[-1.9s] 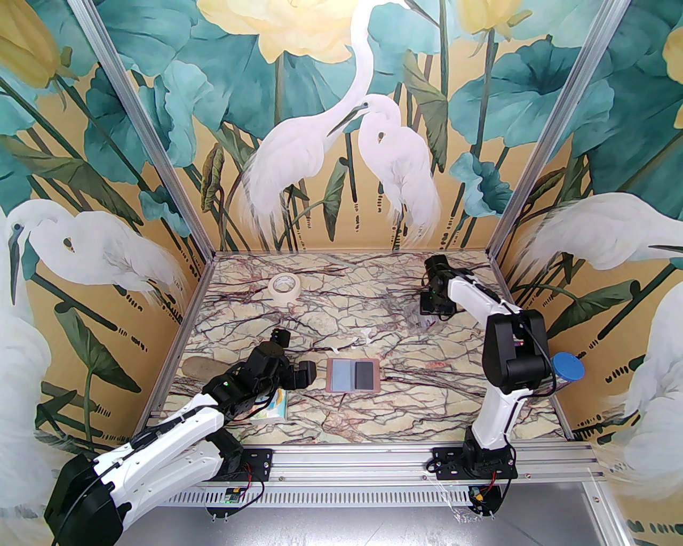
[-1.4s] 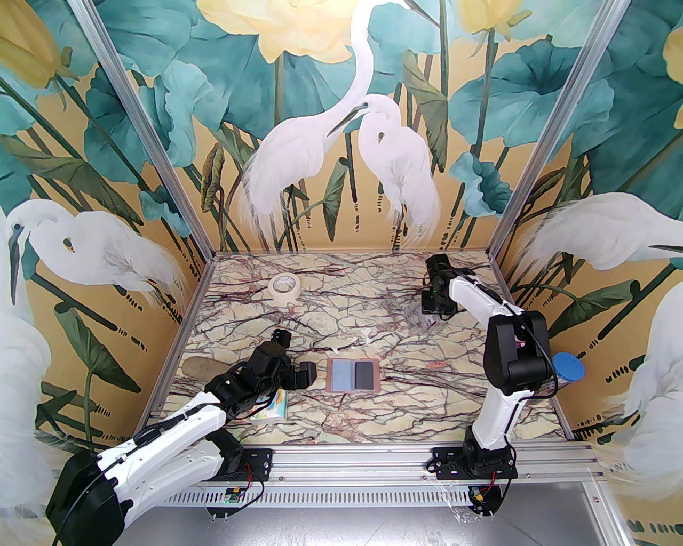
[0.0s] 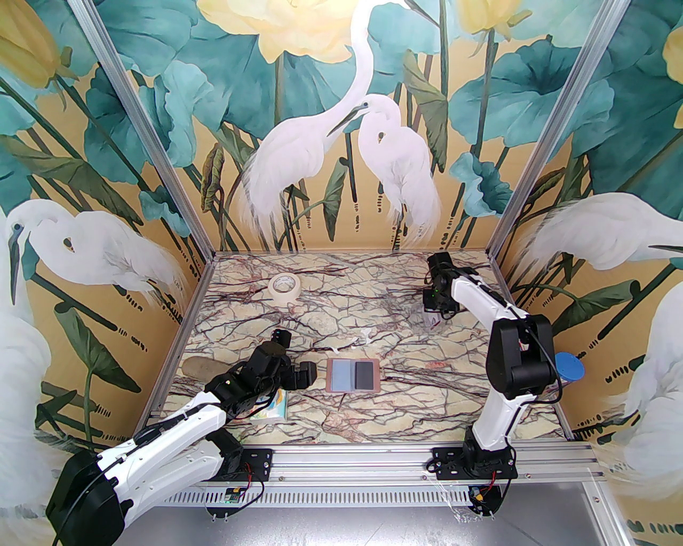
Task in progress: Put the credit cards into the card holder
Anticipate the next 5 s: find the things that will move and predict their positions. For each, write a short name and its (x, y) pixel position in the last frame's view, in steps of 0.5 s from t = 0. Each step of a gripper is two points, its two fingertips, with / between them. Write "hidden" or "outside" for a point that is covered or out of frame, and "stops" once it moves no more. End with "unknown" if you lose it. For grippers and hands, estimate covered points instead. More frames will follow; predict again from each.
white credit card: (431, 315) (418, 314) (404, 313) (382, 326) (370, 335) (367, 340) (366, 342) (365, 343) (365, 349) (365, 356) (365, 359)
left gripper: (316, 373)/(316, 368) (325, 368)/(324, 362) (335, 363)/(332, 357) (348, 355)/(345, 348) (356, 353)/(354, 344) (357, 352)/(355, 344) (357, 351)/(355, 345) (357, 349)/(357, 346) (357, 353)/(357, 351) (357, 359)/(356, 357) (357, 361)/(356, 359)
right gripper: (430, 310)/(431, 308) (420, 311)/(421, 309) (410, 311)/(411, 310) (390, 326)/(391, 325) (379, 335)/(380, 334) (376, 340)/(377, 338) (376, 341)/(377, 340) (374, 341)/(375, 340) (377, 351)/(378, 345) (379, 361)/(380, 350) (376, 362)/(378, 352)

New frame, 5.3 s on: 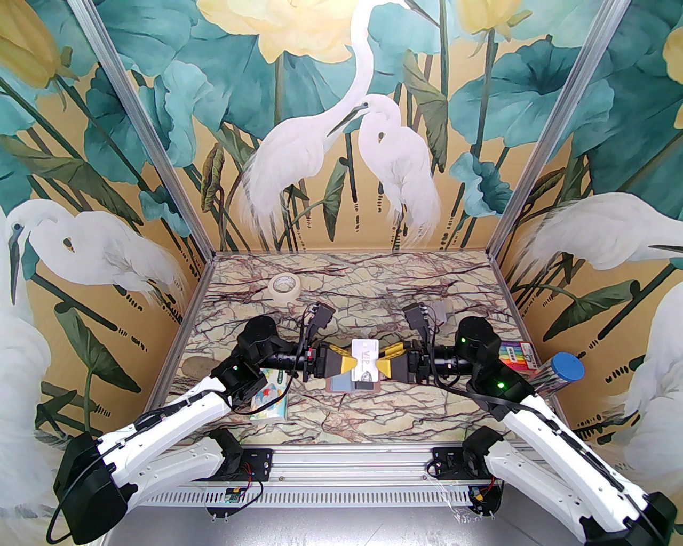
left gripper: (356, 363)/(356, 360) (356, 363)/(355, 360) (356, 364)/(356, 362) (356, 364)/(356, 362) (353, 367)/(351, 355) (342, 366)/(340, 357) (335, 368)/(334, 361) (334, 371)/(334, 367) (332, 373)/(332, 370) stops
right gripper: (376, 364)/(378, 353) (377, 366)/(379, 355) (374, 364)/(376, 356) (372, 363)/(374, 360) (371, 362)/(372, 359) (370, 362)/(371, 359) (369, 364)/(369, 362) (367, 367)/(367, 365) stops

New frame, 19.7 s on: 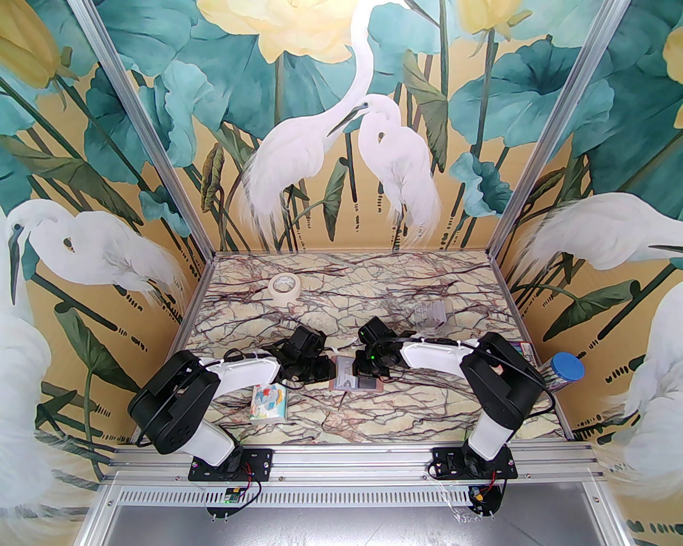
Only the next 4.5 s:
white credit card: (347, 373) (347, 373) (347, 373) (347, 373) (349, 373) (355, 371) (361, 372) (367, 374) stops
left gripper: (333, 374)/(333, 371) (331, 374)/(331, 371) (337, 372)/(337, 369) (339, 373)/(339, 370) (342, 372)/(342, 369) (348, 371)/(348, 368) (358, 369)/(358, 366) (362, 371)/(362, 368) (349, 365)/(349, 362) (339, 371)/(339, 368)
right gripper: (355, 374)/(355, 371) (355, 374)/(355, 371) (355, 374)/(355, 371) (355, 374)/(355, 371) (356, 374)/(356, 370) (366, 368)/(366, 365) (382, 363)/(382, 360) stops

